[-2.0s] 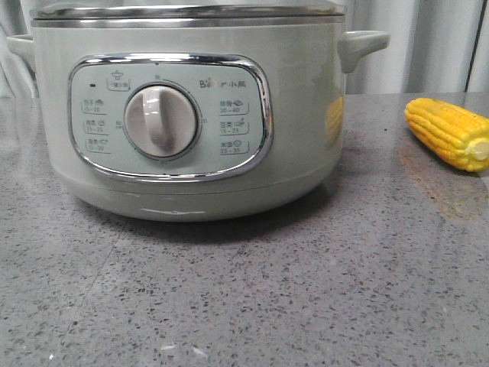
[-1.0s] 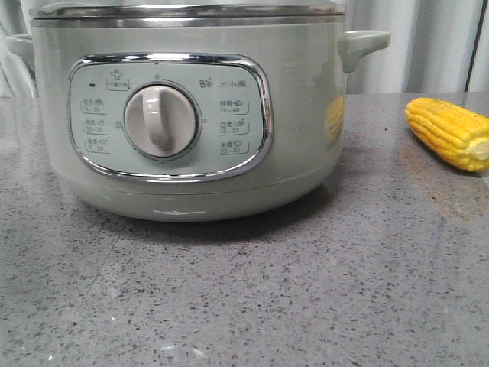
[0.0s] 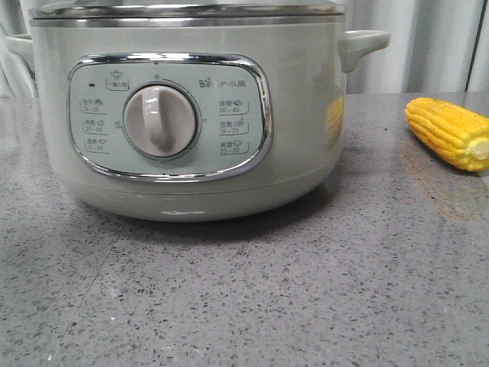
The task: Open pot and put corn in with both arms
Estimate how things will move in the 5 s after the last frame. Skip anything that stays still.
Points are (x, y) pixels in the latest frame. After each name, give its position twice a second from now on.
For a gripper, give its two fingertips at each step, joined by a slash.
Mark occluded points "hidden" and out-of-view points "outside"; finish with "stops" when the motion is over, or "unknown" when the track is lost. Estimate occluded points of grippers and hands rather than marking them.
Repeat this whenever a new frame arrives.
glass pot lid: (188, 8) (188, 8) (188, 8) hidden hidden hidden hidden (14, 122) (16, 138) (21, 163) (21, 170)

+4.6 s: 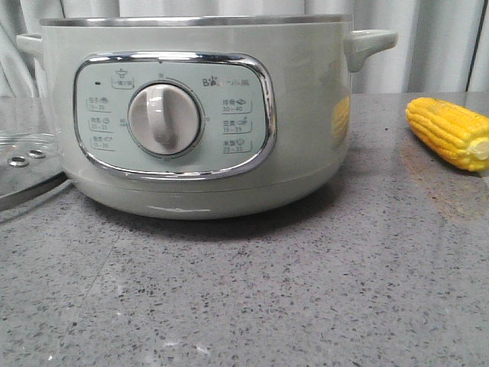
yellow corn cob: (451, 134) (451, 134) (451, 134) (450, 134) (455, 105) hidden hidden (223, 8) (227, 6) (245, 2) hidden
right gripper: outside outside (441, 74)/(487, 70) (428, 109)/(481, 102) (433, 103)/(481, 95) outside outside (193, 13)/(237, 6) (190, 8)/(235, 3) outside outside

